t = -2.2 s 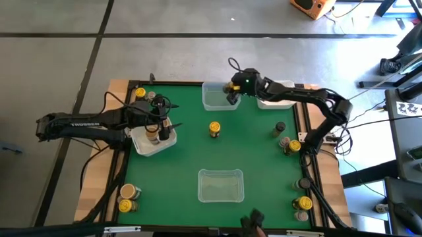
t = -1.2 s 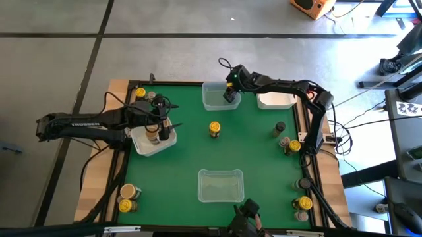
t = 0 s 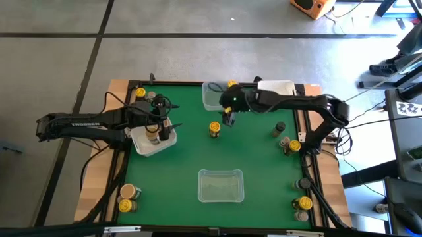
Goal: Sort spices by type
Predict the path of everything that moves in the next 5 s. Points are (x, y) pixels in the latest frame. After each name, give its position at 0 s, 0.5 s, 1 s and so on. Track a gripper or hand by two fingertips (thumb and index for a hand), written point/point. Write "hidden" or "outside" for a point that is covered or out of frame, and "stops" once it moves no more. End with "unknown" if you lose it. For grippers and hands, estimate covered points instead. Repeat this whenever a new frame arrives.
yellow-lidded spice jar: (214, 130) (214, 130) (214, 130) (214, 129) (216, 122) (219, 98) (220, 90) stops
hand on the right: outside outside outside outside outside (241, 236)/(242, 230) (241, 235)/(242, 225) (242, 234)/(242, 221) (243, 234)/(244, 222) (244, 236)/(246, 229) outside
robot's left gripper: (180, 108)/(182, 124) (180, 107)/(182, 124) (180, 107)/(182, 124) (181, 109)/(183, 125) (184, 110)/(186, 126) (184, 110)/(187, 125) (184, 110)/(187, 126) (184, 110)/(187, 126) (184, 110)/(187, 126) (184, 110)/(187, 126) (169, 93)/(178, 106)
robot's right gripper: (218, 112)/(222, 101) (214, 122)/(217, 110) (212, 132)/(213, 120) (211, 134)/(212, 123) (211, 126)/(213, 117) (216, 93)/(220, 85) (215, 90)/(219, 83) (215, 91)/(220, 84) (216, 90)/(222, 82) (214, 86)/(222, 75) (214, 94)/(221, 79)

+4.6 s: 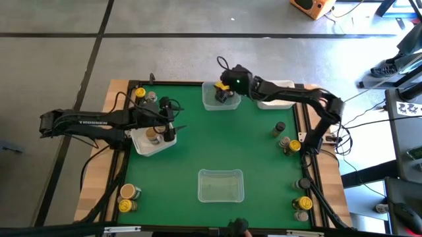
small pink spice shaker: (152, 97) hidden hidden hidden hidden hidden hidden hidden hidden (160, 92) (160, 92)
robot's left gripper: (183, 110)/(186, 126) (165, 89)/(175, 102) (143, 82)/(155, 92) (135, 84)/(147, 93) (137, 88)/(149, 98) (137, 90)/(148, 99) (137, 93)/(148, 103) (143, 96)/(152, 105) (144, 95)/(149, 101) (165, 82)/(170, 90) (190, 80)/(193, 88)
robot's right gripper: (213, 86)/(222, 75) (216, 90)/(223, 76) (224, 87)/(232, 73) (224, 92)/(232, 79) stops

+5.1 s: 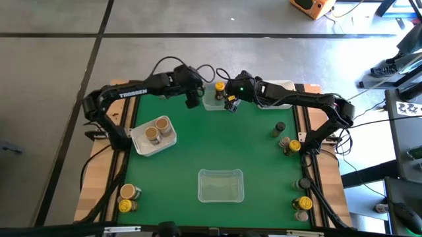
hand on the left: outside (175, 235)/(175, 223) (177, 230)/(176, 218) (178, 227)/(176, 216) (178, 228)/(176, 215) (177, 228)/(176, 213) outside outside outside outside outside
robot's left gripper: (194, 81)/(197, 90) (203, 82)/(206, 90) (203, 86)/(205, 93) (204, 86)/(207, 93) (203, 86)/(207, 93) (203, 83)/(207, 94) (187, 70)/(194, 82) (166, 76)/(174, 86) (158, 76)/(168, 83) (155, 82)/(165, 88) (156, 86)/(165, 92)

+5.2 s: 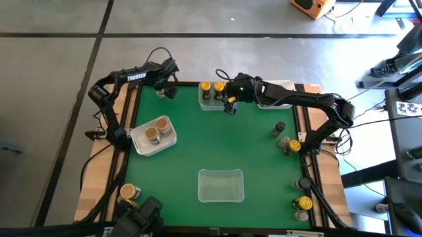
robot's left gripper: (155, 87)/(165, 93) (156, 87)/(165, 93) (156, 87)/(166, 93) (157, 88)/(166, 94) (159, 88)/(165, 92) (162, 91)/(165, 93) (166, 93)/(167, 94) (161, 87)/(167, 93) (156, 89)/(163, 95) (157, 94)/(163, 100) (159, 96)/(164, 101)

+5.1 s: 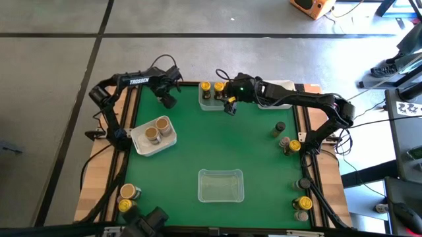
small pink spice shaker: (160, 97) hidden hidden (187, 111) (196, 140) (206, 159) (208, 167) (207, 172) (206, 177) (205, 180) (204, 180)
robot's left gripper: (160, 96)/(165, 101) (169, 97)/(172, 104) (174, 100)/(177, 106) (184, 109)/(185, 116) (196, 135)/(196, 143) (206, 153)/(205, 162) (210, 160)/(209, 169) (208, 174)/(206, 182) (207, 176)/(205, 184) (208, 174)/(205, 185) (201, 166)/(198, 179)
robot's right gripper: (221, 99)/(227, 85) (218, 99)/(224, 85) (218, 99)/(224, 85) (219, 101)/(225, 87) (231, 110)/(236, 95) (234, 118)/(239, 103) (235, 116)/(241, 101) (234, 115)/(240, 101) (234, 117)/(240, 104) stops

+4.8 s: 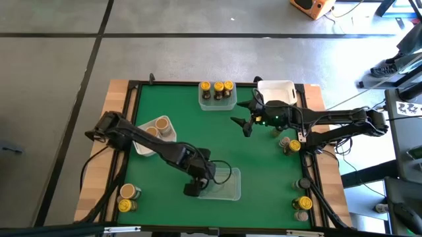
robot's left gripper: (208, 171)/(204, 183) (183, 160)/(182, 173) (170, 163)/(169, 176) (159, 161)/(161, 174) (143, 168)/(148, 185) (129, 171)/(140, 185) (128, 177)/(139, 190) (125, 180)/(137, 192) (124, 187)/(135, 199) (127, 186)/(134, 195) (131, 159)/(139, 168)
robot's right gripper: (231, 117)/(237, 104) (231, 117)/(237, 104) (231, 117)/(237, 104) (231, 116)/(238, 103) (231, 116)/(238, 103) (232, 114)/(239, 101) (231, 106)/(240, 94) (230, 107)/(238, 94) (228, 106)/(237, 94) (228, 106)/(236, 94) (228, 100)/(237, 86)

